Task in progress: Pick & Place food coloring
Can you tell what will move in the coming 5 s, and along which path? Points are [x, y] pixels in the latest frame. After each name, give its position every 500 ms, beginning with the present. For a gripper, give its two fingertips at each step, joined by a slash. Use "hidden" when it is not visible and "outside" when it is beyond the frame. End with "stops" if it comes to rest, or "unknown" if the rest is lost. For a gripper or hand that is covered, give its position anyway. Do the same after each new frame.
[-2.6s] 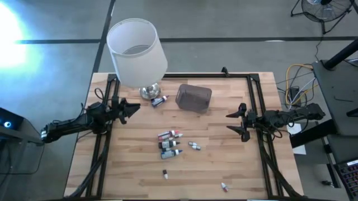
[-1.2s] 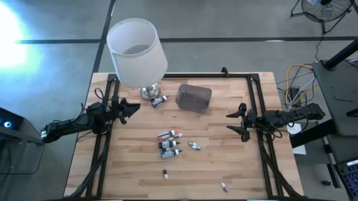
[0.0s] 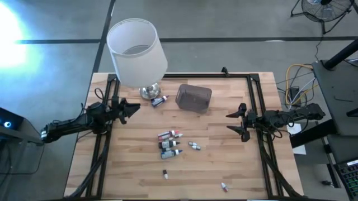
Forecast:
robot's right gripper: [226, 126]/[226, 117] [226, 126]/[226, 117] [226, 126]/[226, 117] [226, 126]/[226, 117] [226, 126]/[226, 117] [226, 126]/[226, 117] [226, 126]/[226, 117] [226, 126]/[226, 117] [226, 126]/[226, 117] [227, 125]/[226, 116] [224, 115]/[224, 115]

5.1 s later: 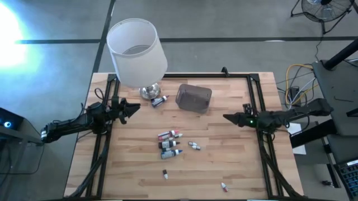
translucent gray plastic container: [194, 98] [194, 98] [194, 98] [194, 98] [187, 97] [181, 96] stops
robot's right gripper: [223, 116]/[223, 115] [213, 122]/[216, 123] [211, 138]/[218, 139] [211, 107]/[217, 110] [201, 93]/[206, 96] [190, 84]/[196, 84] [207, 113]/[213, 109] [225, 153]/[231, 149] [226, 182]/[232, 176] [222, 191]/[228, 186] [224, 189]/[228, 186]

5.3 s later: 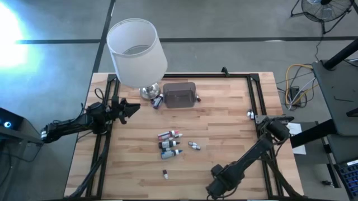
robot's right gripper: [221, 184]/[223, 183] [198, 126]/[200, 126] [184, 93]/[186, 92] [178, 96]/[179, 95] [166, 96]/[167, 95] [167, 95]/[168, 93] [166, 91]/[168, 90] [168, 91]/[170, 90] [171, 91]/[173, 90] [197, 121]/[198, 118] [196, 153]/[197, 149]

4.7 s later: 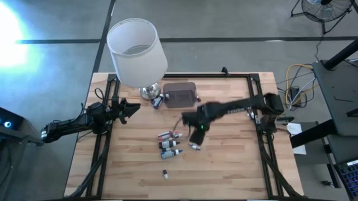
robot's right gripper: [199, 136]/[200, 133] [191, 160]/[192, 156] [178, 174]/[179, 170] [167, 183]/[170, 177] [165, 180]/[170, 177] [165, 177]/[170, 175] [171, 172]/[176, 170] [176, 170]/[178, 167] [166, 169]/[171, 167] stops

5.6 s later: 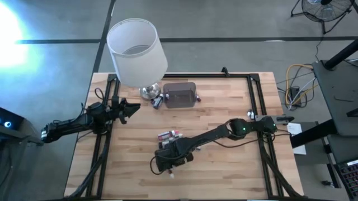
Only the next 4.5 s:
small dark food coloring bottle: [171, 174] hidden hidden hidden hidden hidden hidden hidden hidden [159, 160]
robot's right gripper: [171, 167]/[175, 166] [170, 170]/[174, 168] [168, 174]/[170, 169] [172, 178]/[170, 173] [169, 182]/[167, 177] [169, 180]/[167, 175] [169, 177]/[167, 174] [160, 167]/[160, 165] [154, 152]/[154, 152] [179, 153]/[180, 147]

